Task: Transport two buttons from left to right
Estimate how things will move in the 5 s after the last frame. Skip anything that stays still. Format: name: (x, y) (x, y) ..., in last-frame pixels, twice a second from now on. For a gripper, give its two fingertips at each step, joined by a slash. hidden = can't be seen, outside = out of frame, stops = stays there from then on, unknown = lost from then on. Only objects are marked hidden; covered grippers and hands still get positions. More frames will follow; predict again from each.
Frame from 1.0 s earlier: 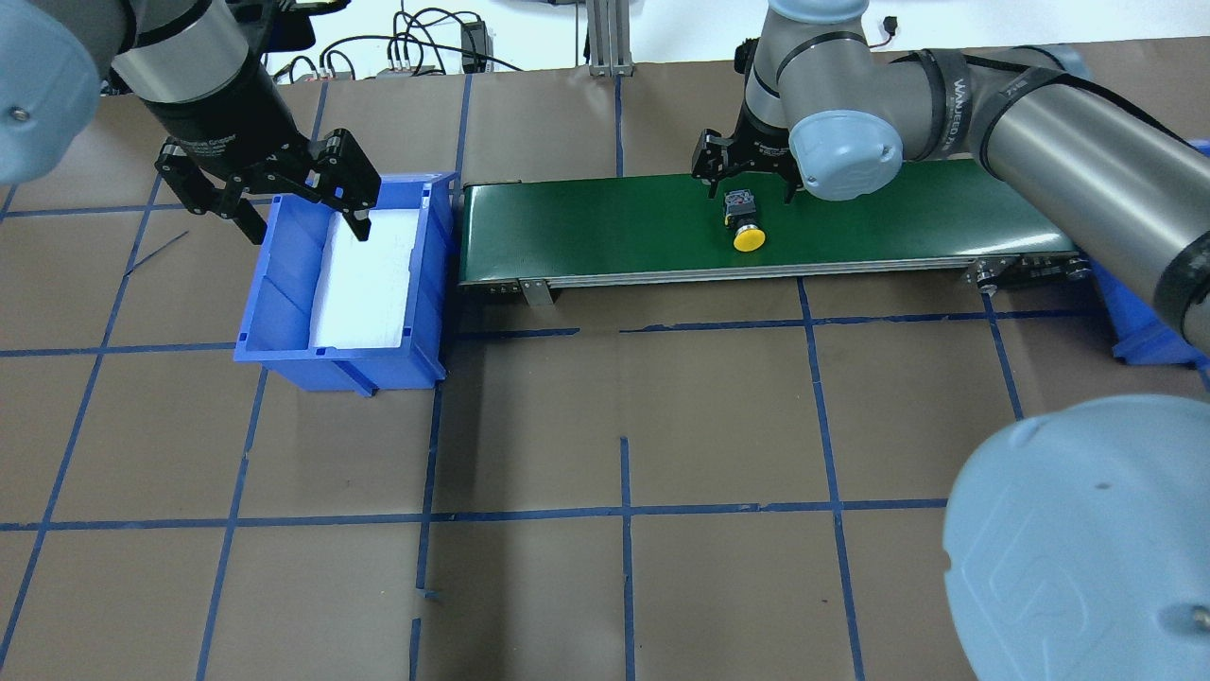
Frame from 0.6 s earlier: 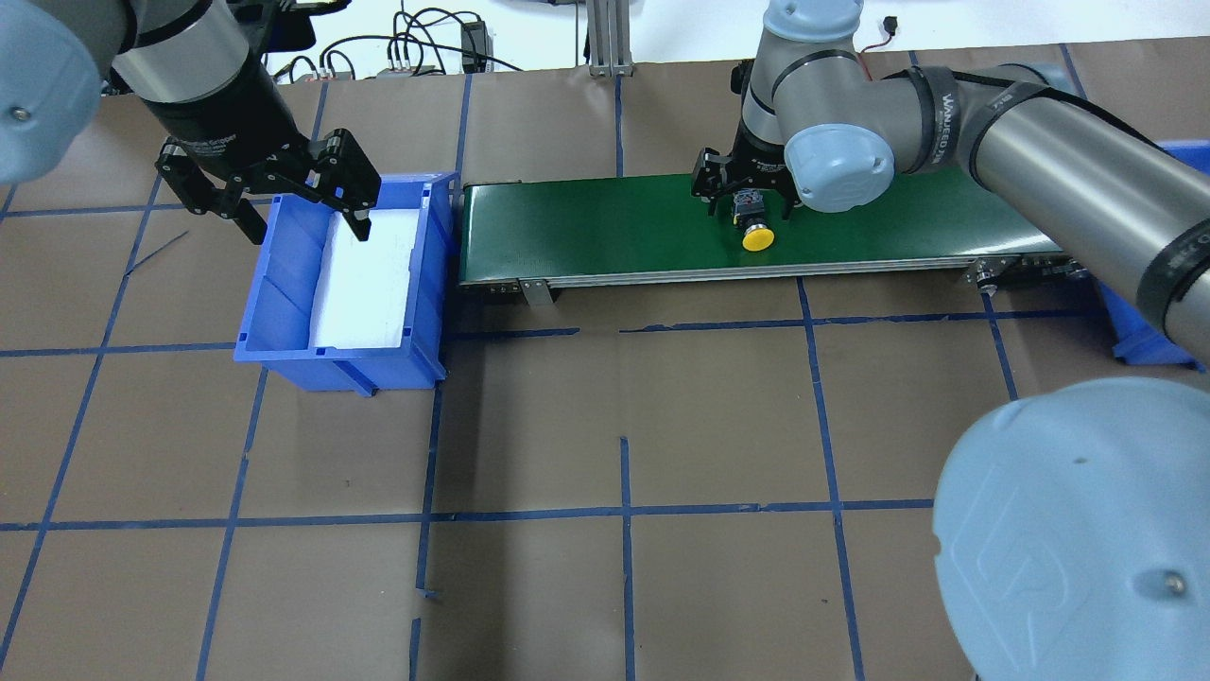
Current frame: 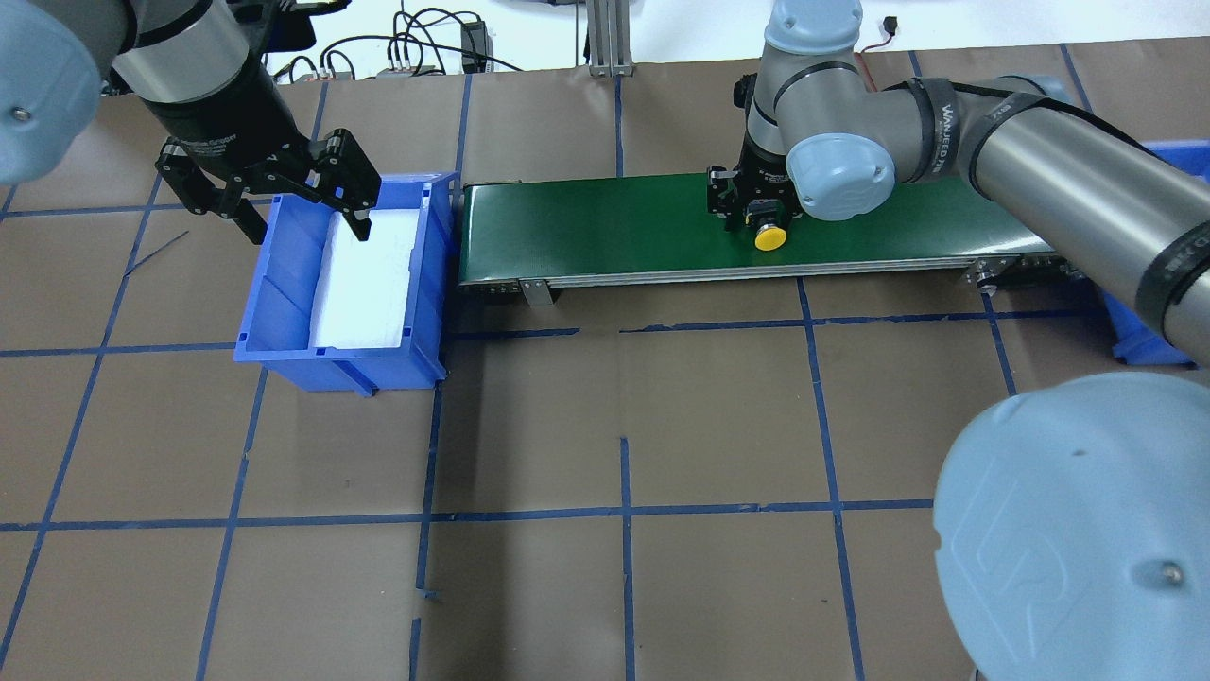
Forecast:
yellow push button with black body: (766, 221) (824, 189) (1003, 157) (1149, 140) hidden hidden hidden hidden (1168, 200) stops
robot's right gripper: (727, 224)/(787, 224) (772, 206)/(802, 206) (953, 158)/(989, 154) outside outside (1207, 192)/outside (1180, 194)/(1208, 185) (1161, 193)/(1189, 186) (1155, 186)/outside (1203, 157)/outside (1169, 167)/outside

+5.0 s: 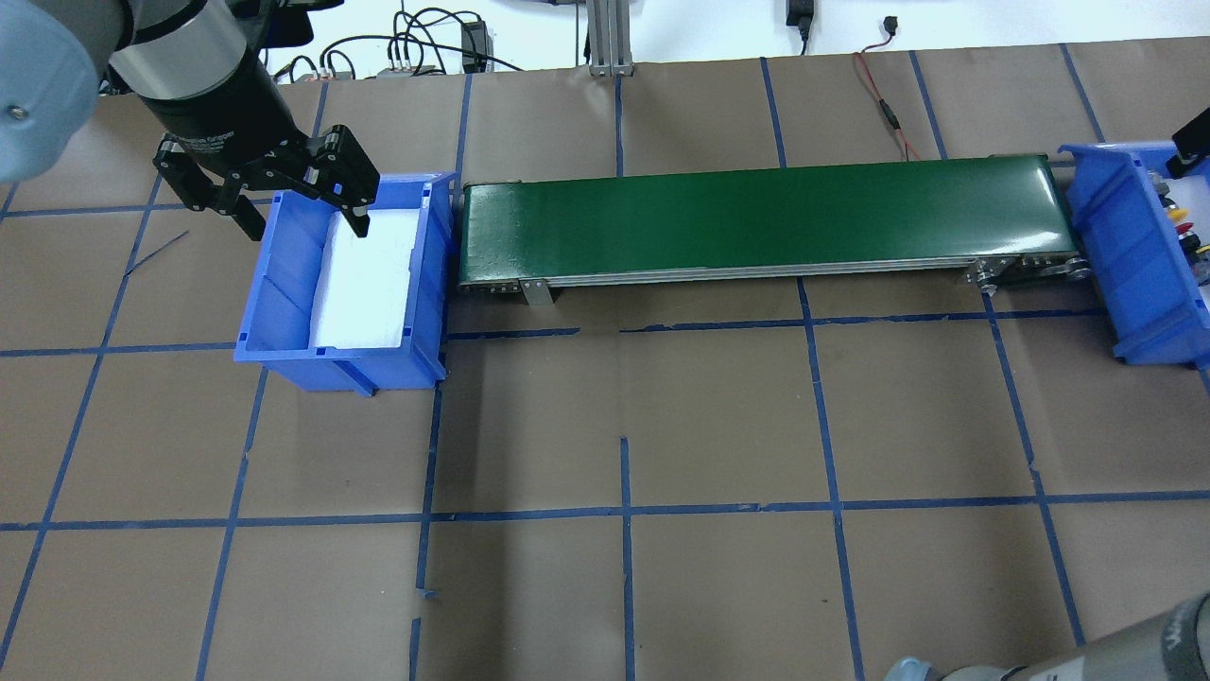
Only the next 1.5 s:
robot's right gripper: (1179, 168)/outside (1052, 172)/(1141, 166) (960, 171)/(1054, 167) (848, 178)/(941, 180)

